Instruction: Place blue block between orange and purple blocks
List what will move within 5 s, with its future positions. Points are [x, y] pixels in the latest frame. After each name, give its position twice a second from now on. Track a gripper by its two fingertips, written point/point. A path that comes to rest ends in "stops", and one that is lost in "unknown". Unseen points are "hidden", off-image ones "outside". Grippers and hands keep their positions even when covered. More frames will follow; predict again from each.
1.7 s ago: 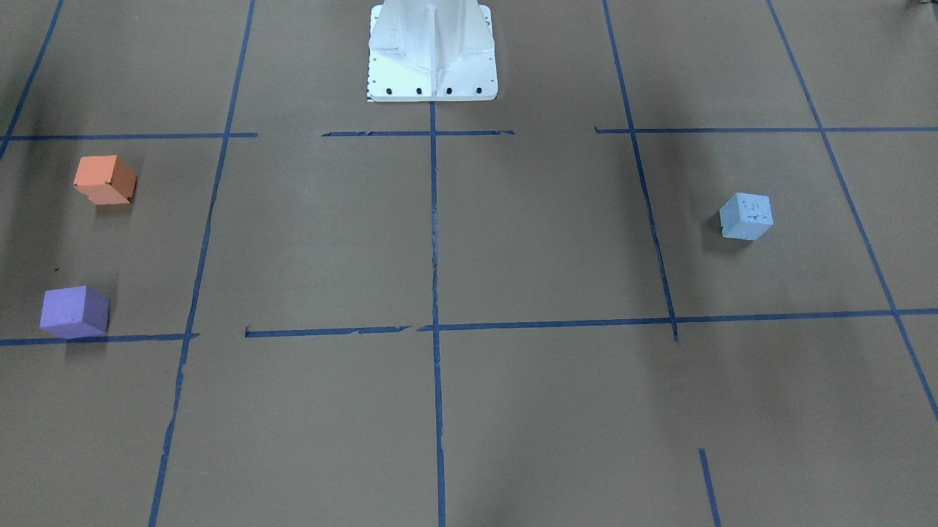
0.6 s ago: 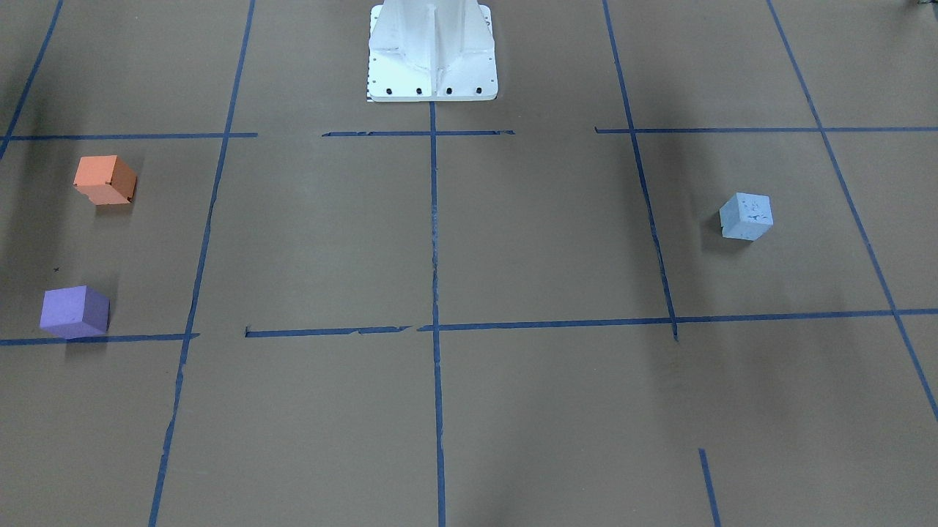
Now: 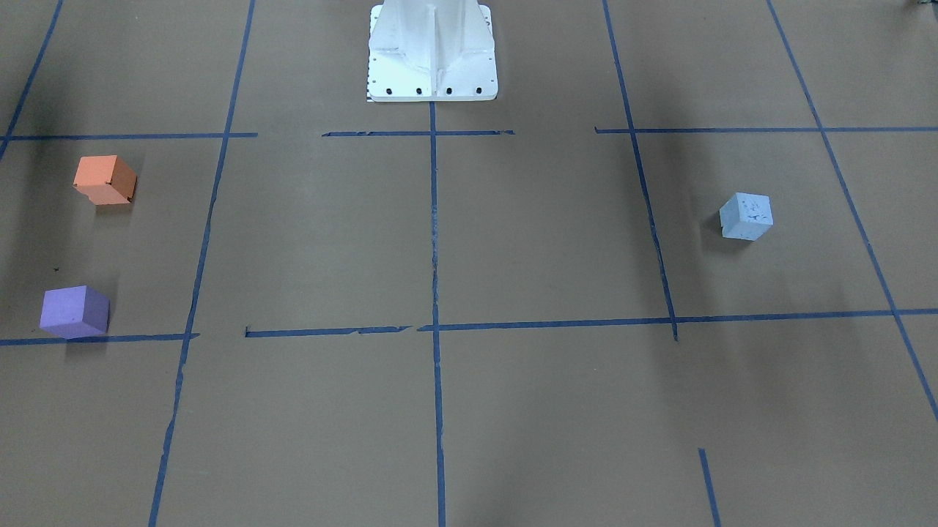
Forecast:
light blue block: [746, 217] [746, 217] [746, 217] [741, 219] [733, 223] [726, 227] [609, 226] [480, 224] [452, 227] [434, 230] [428, 231]
robot's left gripper: outside outside/[909, 168] [862, 205]/[814, 197] [778, 211]/[732, 206] [763, 215]/[717, 209] [741, 227]/[710, 223] [636, 246]/[605, 240] [496, 224]/[464, 219] [450, 229]/[419, 227] [447, 233]/[412, 231] [455, 227]/[403, 223]
robot's right gripper: outside outside outside outside outside outside outside outside outside outside [16, 185]/outside

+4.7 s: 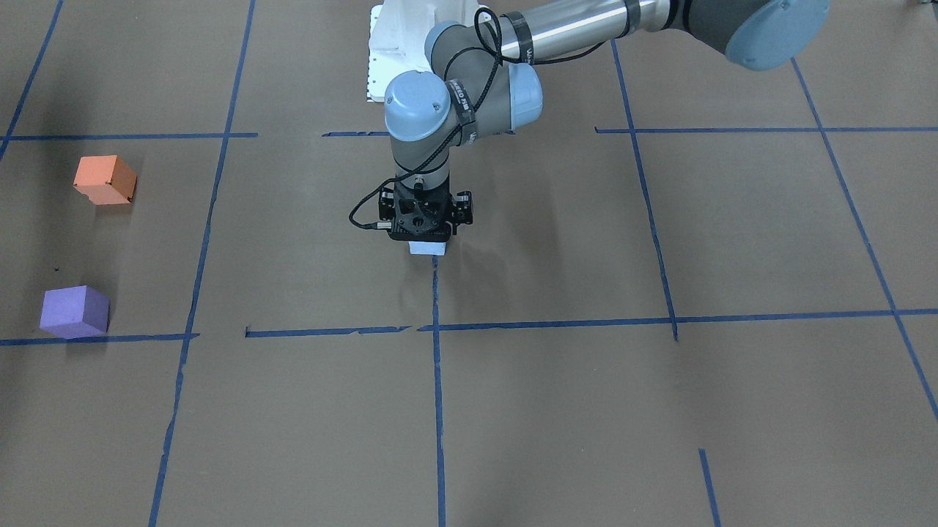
light blue block: [428, 231] [428, 231] [428, 231] [428, 231] [428, 231] [428, 231] [428, 231] [428, 231] [427, 231] [425, 228] [319, 220]
robot's left gripper: [452, 232]/[405, 229] [475, 222]/[421, 218] [578, 203]/[524, 194] [645, 187]/[590, 176] stops
robot's right gripper: outside [71, 190]/[7, 199] [268, 192]/[211, 197] [402, 212]/[349, 208] [434, 224]/[382, 218] [445, 226]/[394, 225] [445, 228]/[395, 229] [450, 227]/[399, 229] [451, 238]/[401, 240] [443, 240]/[411, 242] [351, 226]/[317, 227]

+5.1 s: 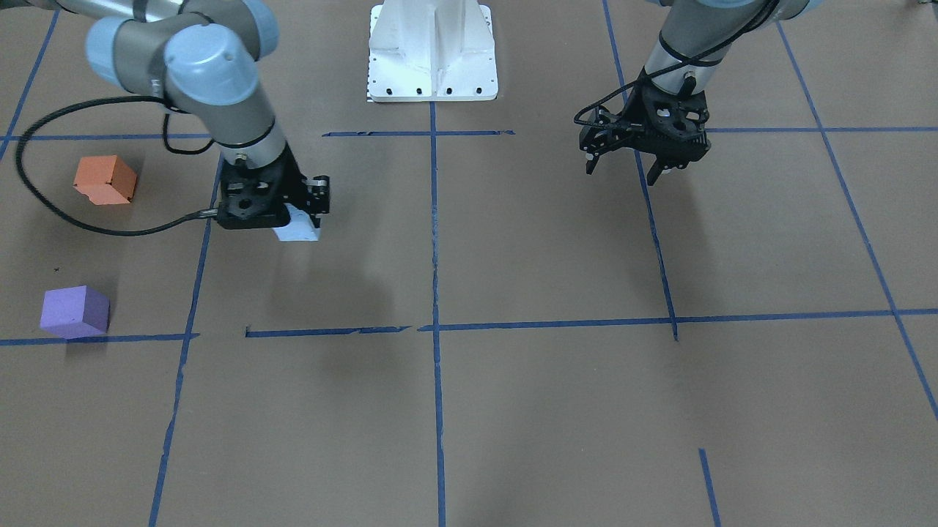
light blue block: [296, 218] [211, 219] [125, 221] [100, 225] [96, 231] [93, 237] stops
robot's left gripper: [648, 182]/[592, 172] [648, 183]/[592, 172] [648, 183]/[592, 172] [648, 183]/[592, 172] [648, 183]/[592, 172] [647, 182]/[592, 172] [646, 181]/[590, 171] [646, 181]/[590, 170] [651, 182]/[595, 172] [724, 191]/[667, 179] [893, 188]/[831, 171]
robot's right gripper: [321, 227]/[286, 229] [166, 235]/[128, 235] [128, 227]/[91, 225] [126, 238]/[91, 238] [115, 242]/[79, 241] [113, 246]/[78, 244] [115, 249]/[80, 248] [118, 250]/[75, 249] [115, 246]/[57, 245] [36, 222]/outside outside

